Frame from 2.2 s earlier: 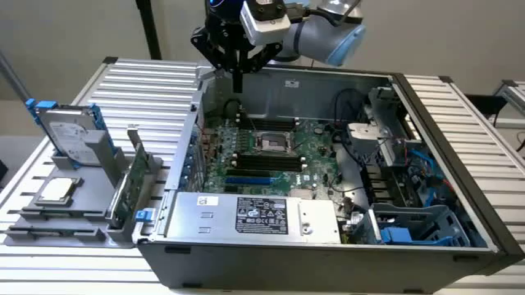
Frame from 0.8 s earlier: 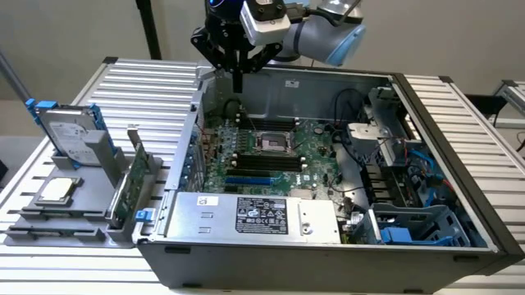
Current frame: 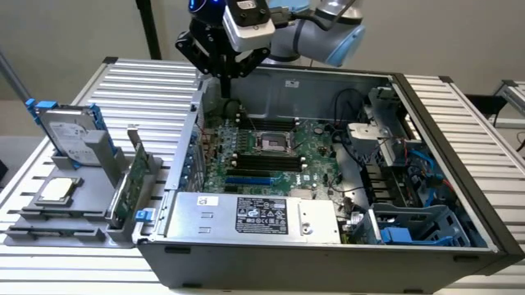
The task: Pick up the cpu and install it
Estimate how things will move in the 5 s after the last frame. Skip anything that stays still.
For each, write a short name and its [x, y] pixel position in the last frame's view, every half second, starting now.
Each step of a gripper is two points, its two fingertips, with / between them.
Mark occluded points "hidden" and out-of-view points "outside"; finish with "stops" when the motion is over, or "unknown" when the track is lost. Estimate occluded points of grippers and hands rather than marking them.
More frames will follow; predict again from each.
gripper: [228, 93]/[228, 93] [218, 95]/[218, 95] [204, 97]/[203, 97] [189, 99]/[188, 99] [173, 101]/[173, 101] [157, 104]/[157, 104] [141, 107]/[141, 107] [125, 110]/[125, 110] [110, 113]/[110, 113] [96, 115]/[95, 115] [82, 118]/[82, 118]

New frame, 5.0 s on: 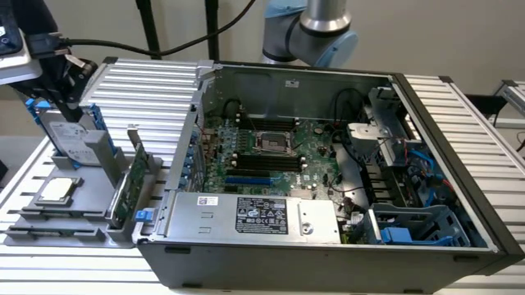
gripper: [82, 118]/[82, 118] [69, 120]/[68, 120] [54, 120]/[54, 120] [40, 120]/[39, 120] [25, 120]/[24, 120] [11, 120]/[10, 120] [5, 121]/[5, 121] [5, 121]/[5, 121] [5, 121]/[5, 121] [5, 121]/[5, 121] [11, 121]/outside

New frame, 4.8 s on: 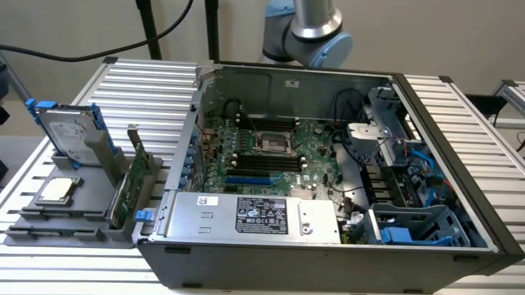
gripper: [9, 121]/[2, 120] [14, 121]/outside [20, 120]/outside [23, 120]/outside [29, 125]/outside [34, 129]/outside [39, 134]/[2, 131] [44, 138]/[8, 136] [48, 142]/[12, 140] [50, 148]/[13, 146] [50, 154]/[14, 153]

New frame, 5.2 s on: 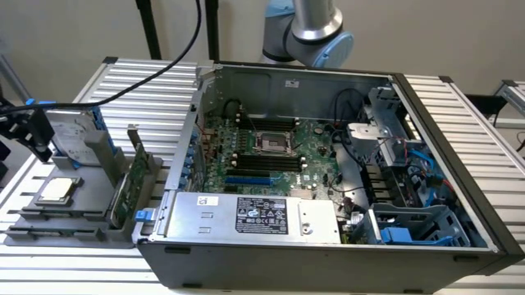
gripper: [51, 157]/[15, 155] [53, 162]/[17, 161] [56, 166]/[20, 165] [59, 170]/[24, 169] [62, 174]/[28, 172] [65, 177]/[31, 176] [68, 180]/[34, 179] [70, 183]/[37, 182] [72, 186]/[40, 185] [74, 189]/[42, 187] [75, 190]/[44, 188]

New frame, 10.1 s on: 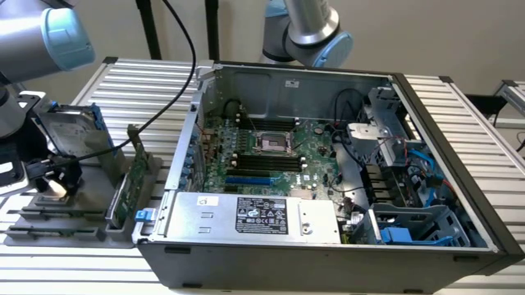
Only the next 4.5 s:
silver CPU chip: [57, 189] [56, 189] [56, 188] [55, 188] [52, 184] [46, 177] [40, 170] [34, 164] [27, 154] [19, 145]
gripper: [79, 191]/[49, 189] [76, 191]/[53, 190] [76, 192]/[53, 190] [76, 191]/[53, 190] [74, 189]/[51, 188] [70, 184]/[46, 182] [64, 176]/[40, 175] [58, 169]/[33, 167] [52, 160]/[26, 159] [45, 151]/[18, 150]

